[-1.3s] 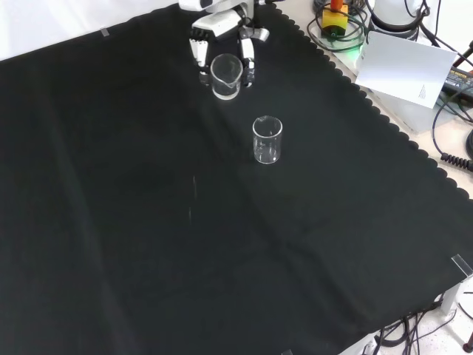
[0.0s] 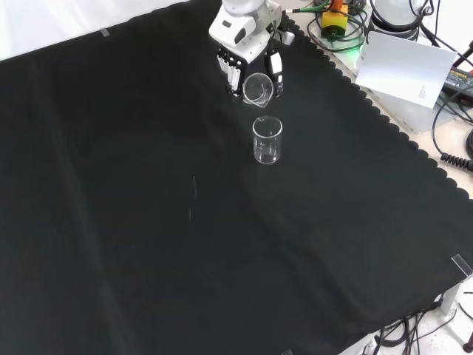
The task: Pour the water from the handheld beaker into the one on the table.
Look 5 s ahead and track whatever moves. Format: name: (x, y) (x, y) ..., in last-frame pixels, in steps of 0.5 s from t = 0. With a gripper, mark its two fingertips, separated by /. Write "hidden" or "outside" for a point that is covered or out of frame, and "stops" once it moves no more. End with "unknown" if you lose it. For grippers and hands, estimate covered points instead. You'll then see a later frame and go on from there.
clear glass beaker: (257, 89) (260, 95) (261, 98) (264, 97) (265, 92) (259, 95) (262, 100) stops
white robot gripper: (236, 98)/(278, 94) (239, 104)/(281, 98) (239, 106)/(282, 97) (242, 106)/(285, 95) (242, 101)/(286, 89) (237, 104)/(279, 93) (241, 109)/(283, 97) (243, 112)/(286, 98) stops

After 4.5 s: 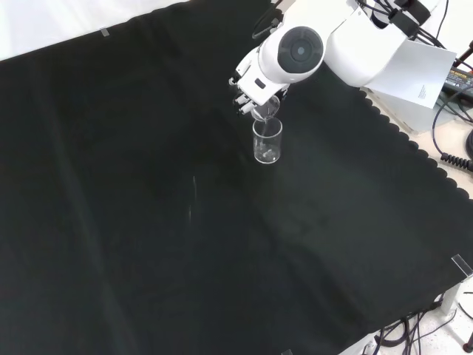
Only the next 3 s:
clear glass beaker: (264, 103) (264, 103) (264, 104) (264, 103) (263, 103) (262, 102) (256, 94)
white robot gripper: (241, 113)/(283, 97) (242, 115)/(283, 96) (242, 116)/(282, 95) (242, 117)/(281, 95) (241, 117)/(281, 94) (239, 115)/(280, 95) (231, 101)/(276, 91)

